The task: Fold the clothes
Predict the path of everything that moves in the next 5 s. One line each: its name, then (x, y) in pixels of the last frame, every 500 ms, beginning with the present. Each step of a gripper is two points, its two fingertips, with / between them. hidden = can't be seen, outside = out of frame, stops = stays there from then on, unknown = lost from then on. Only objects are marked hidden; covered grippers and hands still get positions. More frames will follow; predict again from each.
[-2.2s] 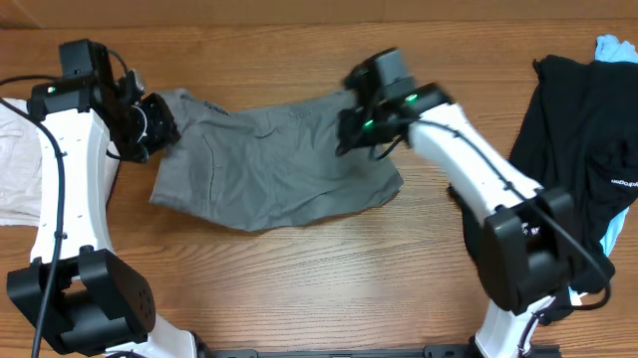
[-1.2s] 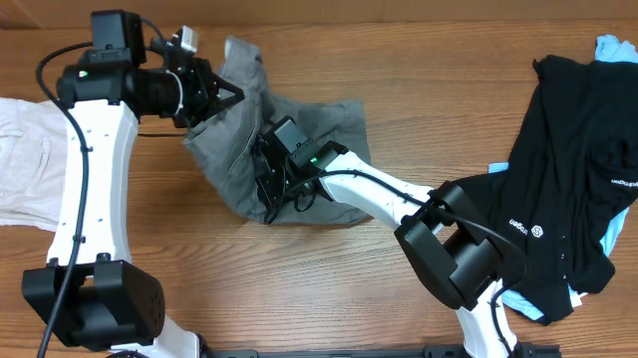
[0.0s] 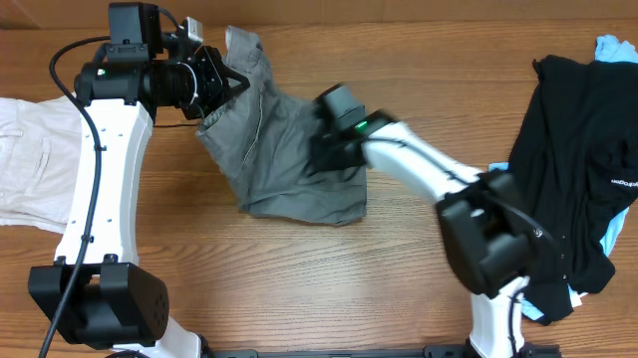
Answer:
grey shorts: (285, 148) (297, 151) (301, 155) (304, 157) (305, 159) (303, 157) (303, 170) (303, 176) (303, 179) (312, 186) (342, 192)
robot's left gripper: (246, 83)/(247, 83) (277, 87)/(277, 87) (303, 100)/(304, 99) (319, 133)/(342, 126) (260, 101)/(285, 92) (258, 145)/(283, 138) (247, 194)/(275, 188) (260, 175)/(290, 170) (242, 102)/(273, 94) (236, 160)/(268, 157) (251, 193)/(272, 189)
robot's right gripper: (319, 160)/(319, 160) (362, 188)/(362, 188) (360, 191)/(360, 191) (360, 192)/(360, 192) (388, 155)/(388, 155) (335, 198)/(336, 198) (352, 236)/(355, 237) (396, 192)/(397, 192) (348, 178)/(349, 178) (341, 214)/(342, 214) (392, 175)/(394, 176)

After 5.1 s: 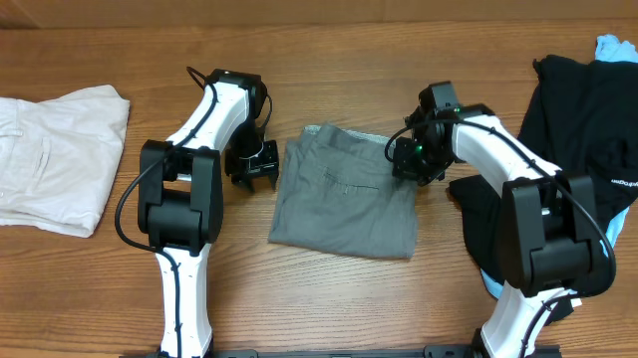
grey shorts: (346, 193) (346, 193) (346, 193) (346, 194) (273, 173) (152, 138) (76, 121) (66, 132) (57, 144) (52, 149) (52, 150)
robot's left gripper: (255, 190)/(275, 186) (271, 129)/(312, 124) (284, 161)/(320, 157) (307, 165)/(308, 165) (242, 109)/(244, 109) (62, 107)/(63, 105) (1, 108)/(5, 104) outside outside outside outside/(39, 118)
robot's right gripper: (395, 173)/(398, 174) (389, 136)/(418, 141) (389, 137)/(419, 142) (390, 137)/(420, 142) (404, 142)/(437, 145) (406, 145)/(438, 148) (406, 146)/(438, 149) (406, 146)/(439, 150) (406, 146)/(439, 150) (404, 144)/(440, 148) (397, 140)/(443, 145)

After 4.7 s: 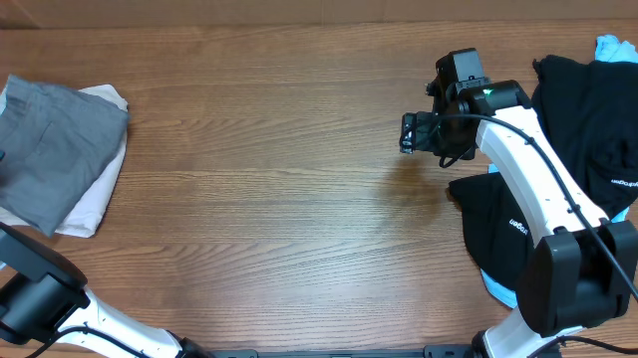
robot's left gripper: outside (73, 108)/(119, 88) (249, 119)/(294, 127) (235, 159)/(283, 164) (181, 171)/(239, 171) (164, 198)/(224, 196) (165, 203)/(224, 201) stops
robot's right gripper: (401, 144)/(442, 148) (396, 139)/(442, 143) (395, 130)/(441, 134) (421, 120)/(471, 125) (452, 185)/(505, 190) (458, 191)/(511, 199) (461, 193)/(515, 201) (472, 201)/(524, 205) (455, 201)/(507, 200) stops

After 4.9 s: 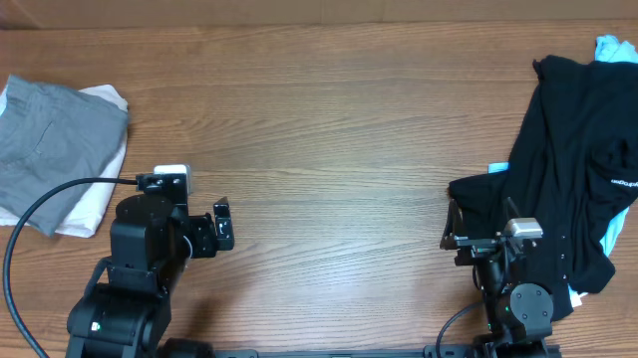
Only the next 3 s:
robot's left gripper: (165, 203)/(224, 201) (166, 233)/(222, 230) (173, 209)/(226, 210) stops

